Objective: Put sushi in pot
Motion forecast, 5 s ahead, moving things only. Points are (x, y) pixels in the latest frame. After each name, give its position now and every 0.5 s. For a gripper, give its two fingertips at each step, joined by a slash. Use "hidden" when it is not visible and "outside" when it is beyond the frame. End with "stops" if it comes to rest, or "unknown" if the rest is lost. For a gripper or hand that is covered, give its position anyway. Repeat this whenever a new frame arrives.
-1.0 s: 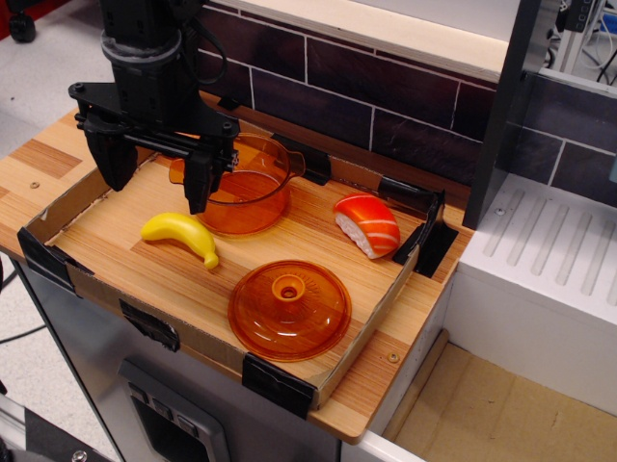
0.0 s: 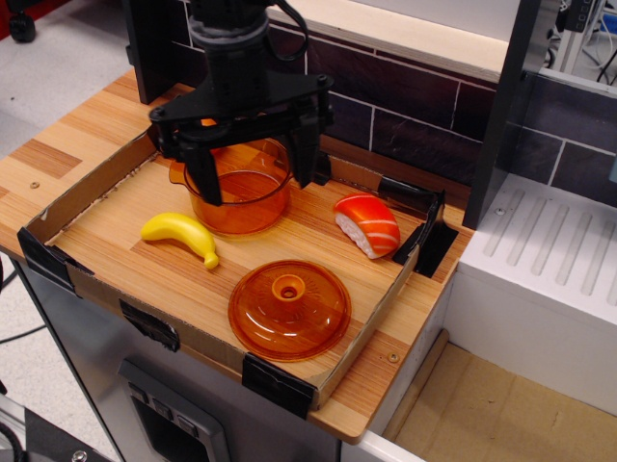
salmon sushi toy: (367, 225) (367, 225) (367, 225) (368, 225) (369, 226) (345, 187) (280, 134) (238, 143) (239, 167) (238, 192) (240, 193)
black robot gripper: (212, 204)/(304, 186) (294, 199)/(370, 173) (320, 207)/(383, 179) (330, 227)/(383, 202) (350, 231)/(390, 213) (322, 190)/(364, 170) (255, 137)/(297, 117) (216, 147)/(257, 128) (220, 171)/(258, 152) (209, 185)/(259, 164) (210, 153)/(273, 124)

